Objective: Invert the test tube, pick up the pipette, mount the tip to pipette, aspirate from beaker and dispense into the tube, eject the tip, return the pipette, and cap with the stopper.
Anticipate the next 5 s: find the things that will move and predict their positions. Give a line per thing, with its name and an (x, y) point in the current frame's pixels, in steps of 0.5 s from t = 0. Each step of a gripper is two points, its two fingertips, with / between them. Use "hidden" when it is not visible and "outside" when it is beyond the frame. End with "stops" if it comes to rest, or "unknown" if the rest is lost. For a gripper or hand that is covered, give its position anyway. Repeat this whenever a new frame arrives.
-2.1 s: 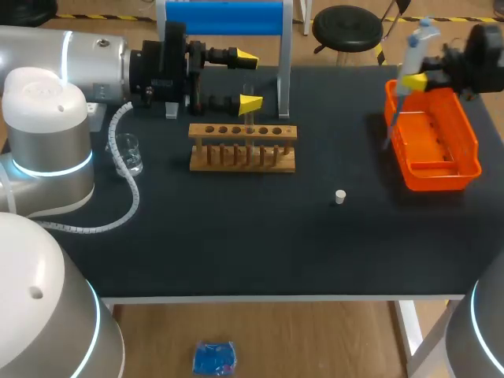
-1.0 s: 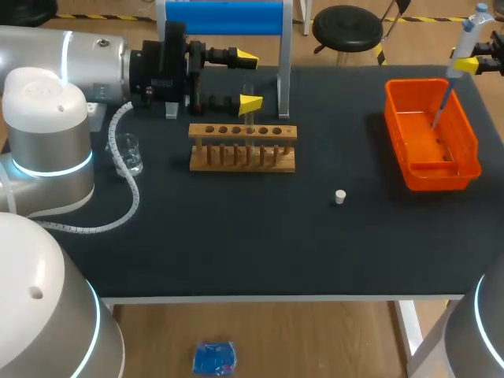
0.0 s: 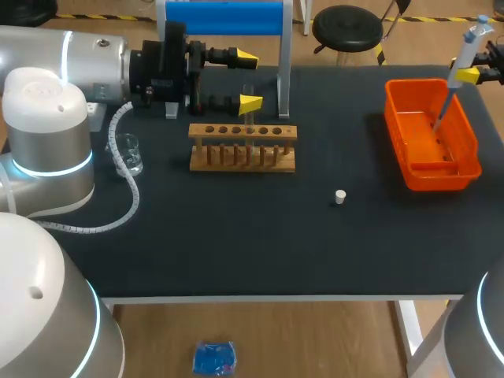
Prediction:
robot's left gripper: (259, 63)/(262, 98) (258, 63)/(262, 98) (294, 31)/(306, 61) outside/(371, 24) outside/(426, 24) outside/(451, 25) (437, 3)/(448, 21) (442, 12)/(442, 12) (456, 13)/(456, 13) (465, 15)/(465, 15) (469, 18)/(469, 18)

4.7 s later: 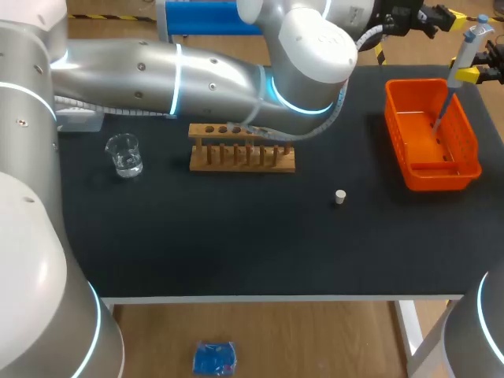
clear pipette tip: (437, 126) (437, 126) (437, 126) (437, 126) (436, 127) (436, 129) (427, 146) (419, 155) stops
robot's left gripper: (465, 18)/(465, 18) (471, 17)/(471, 17) (474, 20)/(474, 20) (474, 24)/(474, 24) (473, 28)/(473, 28) (472, 31)/(472, 31) (470, 37)/(470, 37) (471, 26)/(471, 26) (463, 2)/(473, 15) (430, 17)/(443, 46) (389, 66)/(404, 98)

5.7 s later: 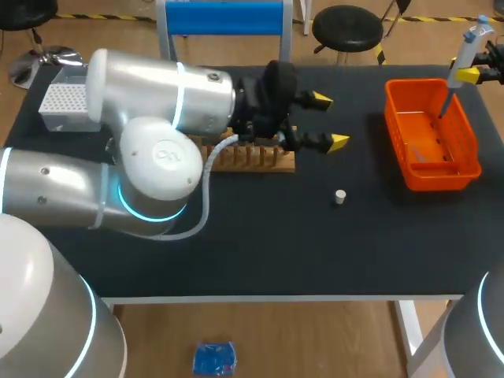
grey and blue pipette: (465, 61) (465, 61) (465, 61) (465, 61) (465, 61) (465, 61) (465, 61) (465, 61) (462, 64) (443, 78) (404, 98)
robot's left gripper: (333, 106)/(348, 138) (314, 101)/(327, 132) (305, 85)/(318, 118) (296, 80)/(312, 112) (298, 72)/(314, 103) stops
robot's right gripper: (453, 73)/(448, 66) (453, 73)/(448, 66) (453, 73)/(448, 66) (453, 73)/(448, 66) (453, 73)/(448, 66) (453, 73)/(448, 66) (453, 73)/(448, 66) (453, 73)/(448, 66) (455, 74)/(450, 66) (439, 91)/(433, 83) (393, 116)/(387, 107)

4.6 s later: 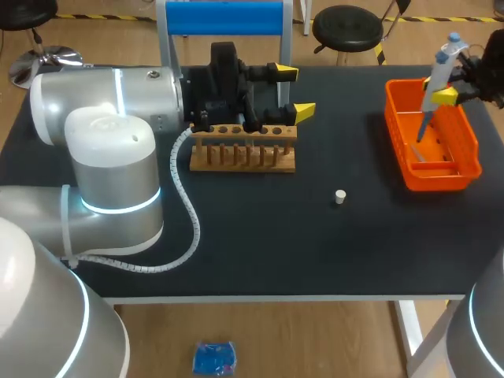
grey and blue pipette: (439, 82) (391, 101) (351, 108) (333, 105) (320, 104) (308, 102) (303, 101) stops
robot's left gripper: (299, 74)/(314, 104) (299, 74)/(314, 104) (298, 71)/(313, 102) (295, 72)/(313, 105) (296, 73)/(314, 105) (296, 73)/(314, 105) (296, 73)/(314, 105) (296, 73)/(314, 105) (301, 82)/(308, 95) stops
robot's right gripper: (429, 97)/(422, 88) (379, 121)/(373, 111) (336, 125)/(331, 115) (321, 122)/(316, 112) (308, 121)/(304, 111) (296, 119)/(291, 109) (289, 117)/(285, 107) (285, 115)/(281, 105) (284, 115)/(281, 105) (286, 116)/(282, 102) (307, 123)/(293, 89)

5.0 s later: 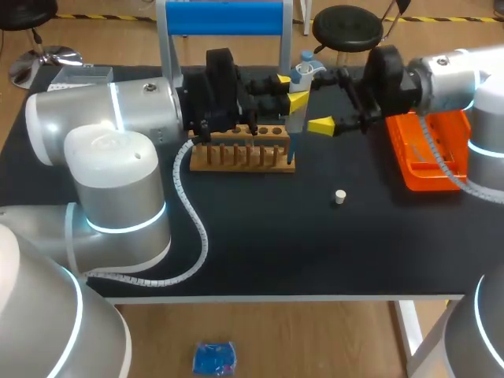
grey and blue pipette: (299, 100) (299, 100) (299, 100) (299, 100) (299, 100) (293, 99) (256, 89) (191, 65) (154, 49) (169, 34) (173, 32)
robot's left gripper: (302, 84)/(307, 93) (302, 84)/(307, 93) (302, 84)/(307, 93) (302, 84)/(307, 93) (302, 84)/(307, 93) (302, 84)/(307, 93) (260, 73)/(267, 80) (189, 47)/(196, 52) (151, 31)/(160, 34) (170, 16)/(180, 18) (176, 16)/(186, 17)
robot's right gripper: (304, 124)/(290, 90) (336, 92)/(327, 62) (294, 56)/(295, 30) (270, 39)/(275, 15) stops

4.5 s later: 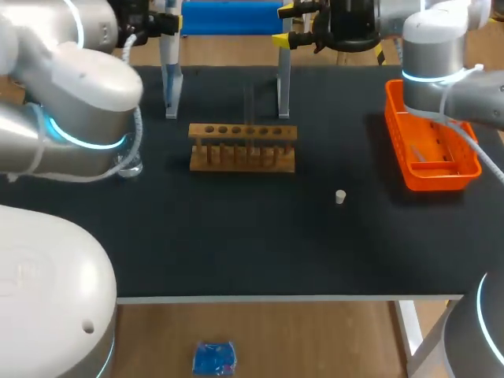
grey and blue pipette: (169, 34) (173, 32) (177, 31) (180, 30) hidden hidden hidden hidden hidden hidden hidden
robot's left gripper: (170, 16)/(180, 18) (176, 16)/(186, 17) (176, 14)/(186, 15) (180, 9)/(190, 10) (180, 9)/(190, 10) (180, 9)/(190, 10) (181, 15)/(191, 16) (183, 19)/(193, 20) (177, 20)/(203, 22) (178, 9)/(214, 13) (200, 11)/(235, 21)

